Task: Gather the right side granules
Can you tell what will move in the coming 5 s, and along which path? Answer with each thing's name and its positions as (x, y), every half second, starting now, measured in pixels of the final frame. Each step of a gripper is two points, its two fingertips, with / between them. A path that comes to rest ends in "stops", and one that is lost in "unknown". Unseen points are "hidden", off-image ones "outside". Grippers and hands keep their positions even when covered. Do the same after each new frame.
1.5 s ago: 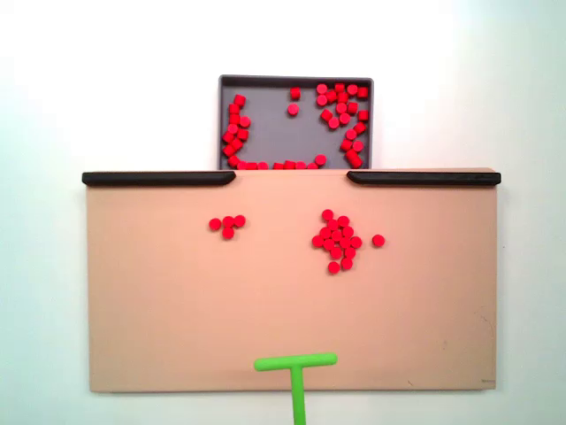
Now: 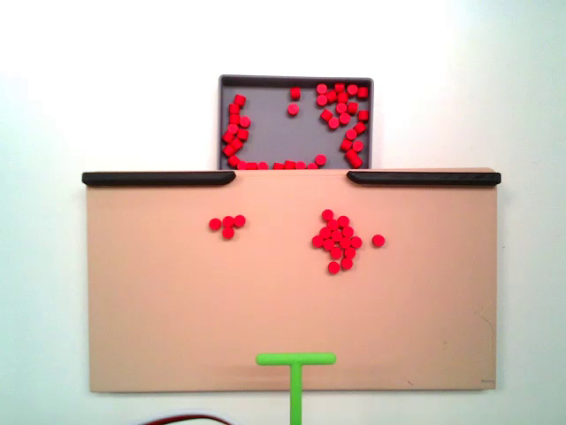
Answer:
green T-shaped pusher: (296, 389) (296, 388) (296, 388) (331, 388) (399, 387) (438, 340) (442, 287) (433, 274) (417, 266) (394, 258) (379, 262)
cluster of red cylindrical granules: (341, 242) (341, 242) (341, 242) (341, 242) (341, 242) (341, 242) (341, 242) (341, 242) (340, 242) (330, 240) (320, 239)
black robot gripper: outside outside outside outside (461, 389)/(441, 423) (485, 337)/(466, 381) (485, 281)/(469, 324) (473, 265)/(458, 308) (456, 255)/(443, 298) (433, 245)/(422, 289) (418, 251)/(406, 294)

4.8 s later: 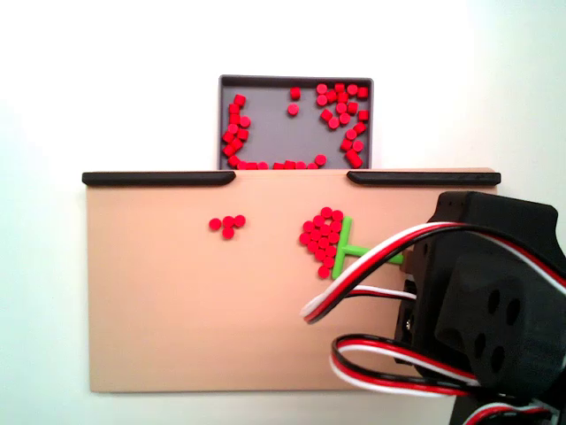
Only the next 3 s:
green T-shaped pusher: (380, 254) (376, 275) (373, 295) (369, 316) (337, 341) (306, 366) (280, 386)
cluster of red cylindrical granules: (323, 239) (316, 239) (309, 238) (302, 238) stops
black robot gripper: (418, 240)/(409, 283) (418, 268)/(402, 309) (418, 297)/(395, 335) (418, 325)/(388, 360) outside outside outside

